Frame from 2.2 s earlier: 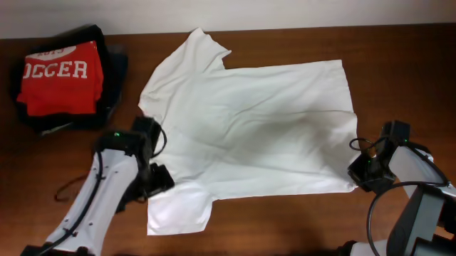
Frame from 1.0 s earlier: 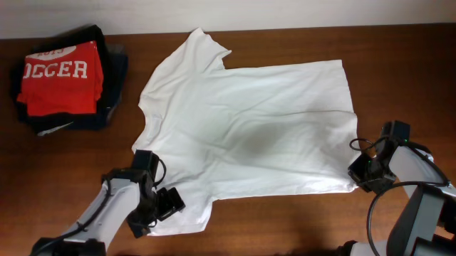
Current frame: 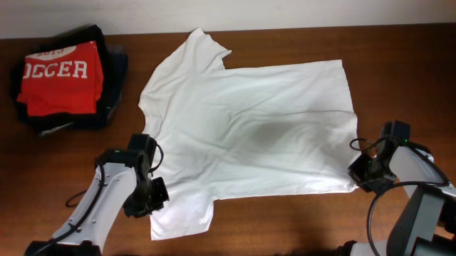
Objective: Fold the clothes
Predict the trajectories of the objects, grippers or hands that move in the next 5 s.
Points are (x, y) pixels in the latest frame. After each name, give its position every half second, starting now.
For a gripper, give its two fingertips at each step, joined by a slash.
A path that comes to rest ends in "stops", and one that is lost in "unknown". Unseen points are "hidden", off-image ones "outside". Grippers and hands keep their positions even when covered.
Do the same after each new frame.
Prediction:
white T-shirt: (235, 133) (235, 133) (235, 133) (241, 131) (250, 127) (252, 120) (251, 115) stops
robot's left gripper: (153, 213)/(158, 211) (146, 239)/(167, 228) (165, 237)/(169, 234) (162, 208)/(162, 208) (166, 199)/(166, 199) (177, 136)/(177, 136) (176, 127)/(176, 127) (160, 125)/(160, 125) (156, 125)/(156, 125) (161, 123)/(161, 123) (155, 109)/(155, 109)
robot's right gripper: (356, 182)/(359, 185) (356, 182)/(359, 184) (356, 182)/(359, 184) (364, 175)/(364, 175) (373, 177)/(373, 177) (372, 155)/(373, 155) (354, 143)/(354, 143) (356, 136)/(356, 136) (359, 133)/(359, 133) (359, 132)/(359, 132) (357, 114)/(364, 118)

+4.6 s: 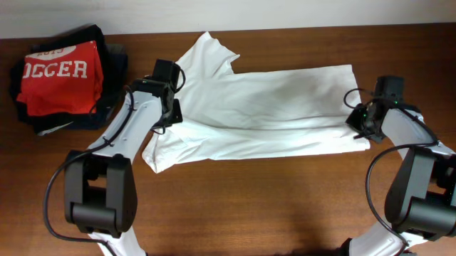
white T-shirt: (249, 112) (249, 112) (249, 112) (249, 112) (249, 113) (250, 120) (250, 124) stops
robot's left gripper: (162, 121)/(162, 121) (160, 126)/(160, 126) (166, 151)/(166, 151) (160, 178)/(160, 178) (169, 152)/(169, 152) (169, 161)/(169, 161) (160, 123)/(160, 123) (82, 127)/(115, 105) stops
robot's right gripper: (356, 125)/(361, 128) (356, 127)/(357, 127) (358, 147)/(358, 147) (369, 165)/(369, 165) (348, 143)/(348, 143) (350, 147)/(350, 148) (360, 125)/(360, 125) (225, 160)/(229, 154) (230, 154)/(230, 154) (234, 160)/(235, 160) (241, 146)/(241, 145)

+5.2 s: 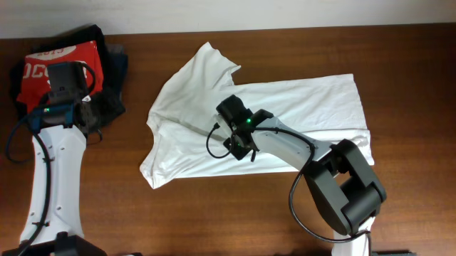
robot's right gripper: (240, 143)/(240, 143) (244, 128)/(244, 128) (251, 151)/(251, 151) (252, 121)/(253, 121) (304, 156)/(304, 156) (313, 145)/(313, 145) (312, 135)/(313, 135) (308, 107)/(314, 108) (354, 139)/(354, 139) (345, 106)/(352, 109) (362, 133)/(362, 133)

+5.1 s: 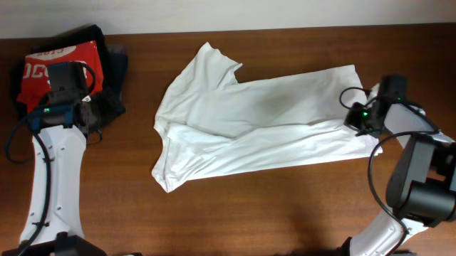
robot's left gripper: (82, 127)/(115, 105) (82, 127)/(115, 105) (82, 127)/(115, 105) (94, 120)/(117, 106) (147, 165)/(147, 165) (147, 163)/(147, 163) (156, 167)/(160, 165) (153, 178)/(160, 175) (152, 176)/(164, 169) (143, 171)/(153, 159) (150, 175)/(156, 172)
robot's right gripper: (351, 124)/(352, 124) (362, 113)/(368, 116) (361, 145)/(369, 150) (365, 147)/(373, 151) (365, 141)/(375, 147) (379, 147)/(386, 153) (378, 148)/(386, 153) (378, 148)/(383, 151) (380, 149)/(380, 149) stops

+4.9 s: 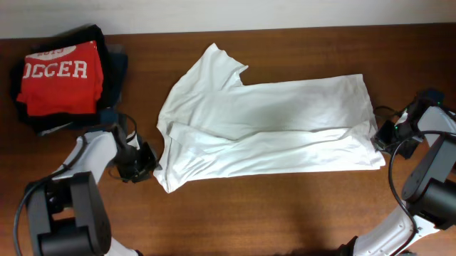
robot's left gripper: (151, 176)/(161, 169) (154, 173)/(164, 169) (155, 170)/(155, 170) (155, 170)/(155, 170) (155, 170)/(155, 170) (155, 170)/(155, 170) (155, 170)/(155, 170) (155, 170)/(155, 170) (155, 170)/(155, 170) (155, 170)/(155, 170) (161, 134)/(161, 134)
robot's right gripper: (380, 149)/(380, 149) (379, 149)/(380, 149) (387, 148)/(387, 148) (385, 131)/(390, 135) (371, 136)/(378, 139) (367, 140)/(374, 144) (362, 137)/(372, 141) (362, 135)/(376, 139) (366, 138)/(369, 139) (377, 136)/(377, 136) (362, 145)/(363, 146)

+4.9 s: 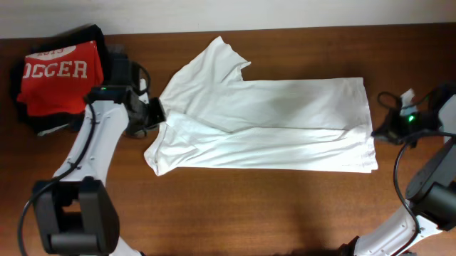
white T-shirt: (259, 120) (259, 120) (259, 120) (259, 120) (259, 120) (259, 120) (258, 123) (256, 128) (254, 133) (254, 138) (254, 138)
robot's left gripper: (159, 124)/(159, 124) (161, 143)/(161, 143) (159, 183)/(159, 183) (151, 165)/(151, 165) (181, 95)/(181, 95) (184, 108)/(184, 108) (180, 127)/(180, 127) (166, 100)/(166, 100) (186, 107)/(186, 107) (182, 122)/(182, 122) (178, 55)/(186, 55)
robot's right gripper: (370, 138)/(371, 138) (359, 157)/(360, 158) (360, 156)/(360, 157) (359, 155)/(360, 157) (336, 100)/(336, 100) (320, 103)/(320, 103) (322, 132)/(322, 132) (320, 115)/(326, 116) (335, 108)/(335, 108) (336, 128)/(336, 128) (343, 87)/(357, 90)

